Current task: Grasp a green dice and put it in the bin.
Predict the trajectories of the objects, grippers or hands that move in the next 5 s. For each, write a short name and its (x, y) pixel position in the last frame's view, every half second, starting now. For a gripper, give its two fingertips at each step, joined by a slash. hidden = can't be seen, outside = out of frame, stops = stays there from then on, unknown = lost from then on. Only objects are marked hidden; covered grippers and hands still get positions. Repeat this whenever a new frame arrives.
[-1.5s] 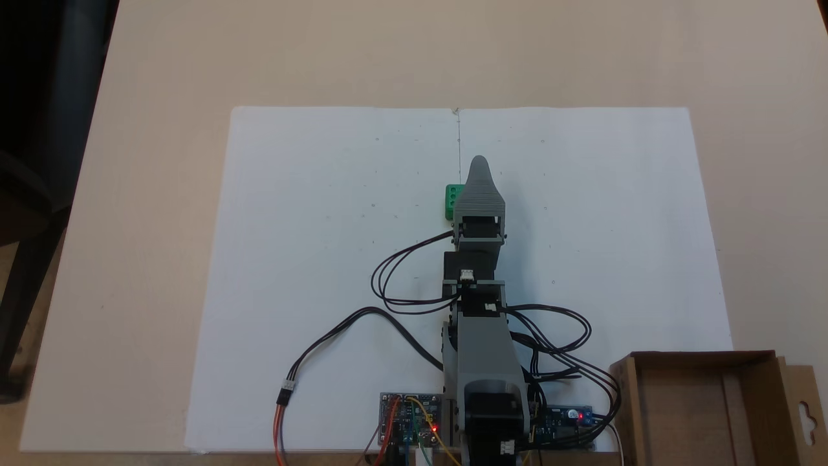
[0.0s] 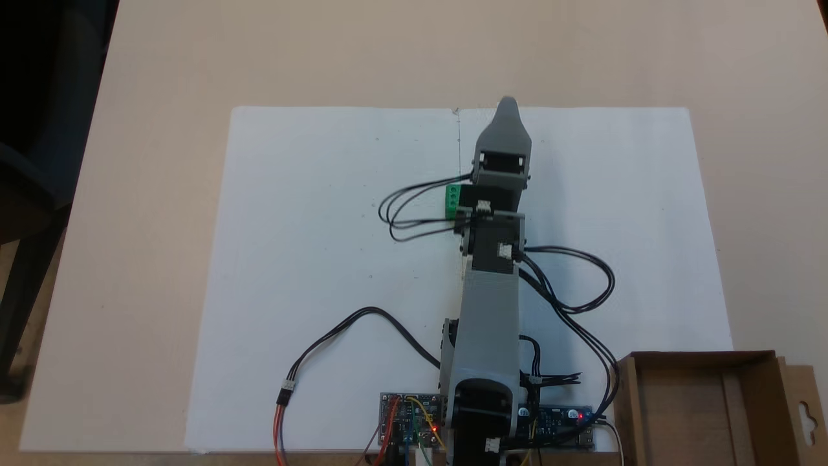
gripper: (509, 73)/(500, 111) (496, 42)/(490, 95) (469, 130)/(474, 180) (460, 122)/(466, 170) (448, 126)/(457, 171) (448, 141)/(457, 185) (442, 141)/(452, 183) (449, 148)/(457, 188) (449, 164)/(456, 201) (451, 176)/(455, 196) (446, 147)/(451, 168)

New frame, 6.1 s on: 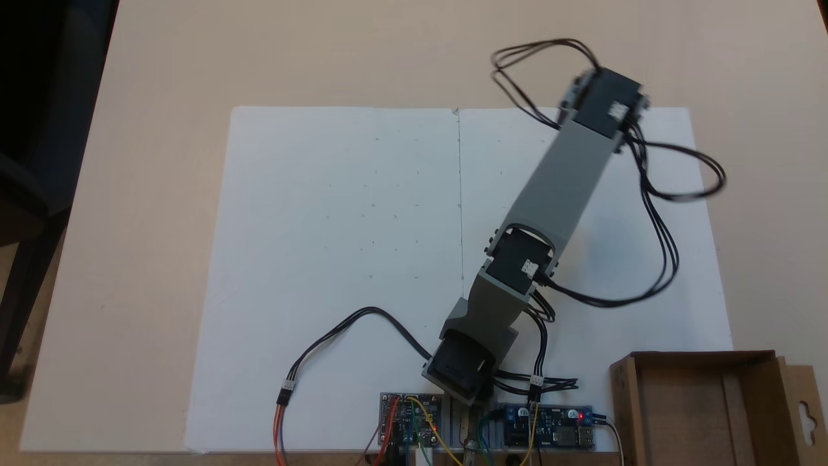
gripper: (606, 122)/(592, 144) (753, 272)/(722, 273) (787, 382)/(755, 368) (814, 402)/(757, 377) (821, 288)/(757, 290) (646, 63)/(613, 114) (466, 23)/(471, 79) (476, 67)/(478, 116) (480, 79)/(481, 121) (483, 127)/(475, 163) (487, 142)/(476, 170)

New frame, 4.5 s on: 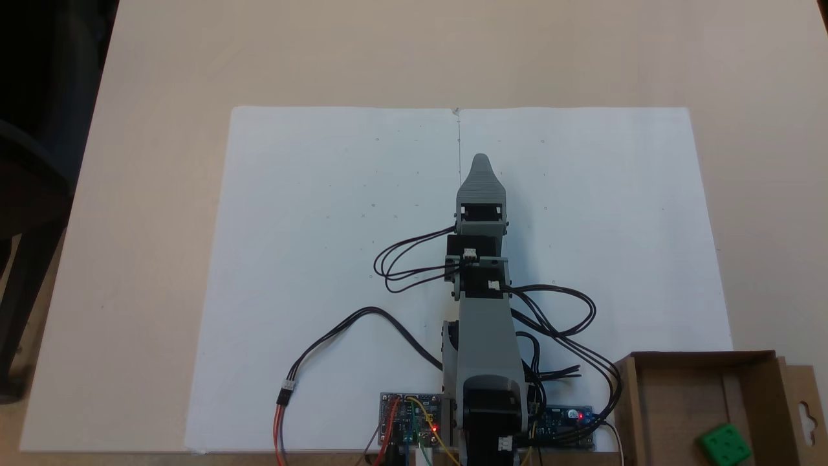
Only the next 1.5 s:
gripper: (482, 127)/(475, 163) (487, 139)/(476, 168) (492, 147)/(486, 168) (492, 148)/(485, 168)

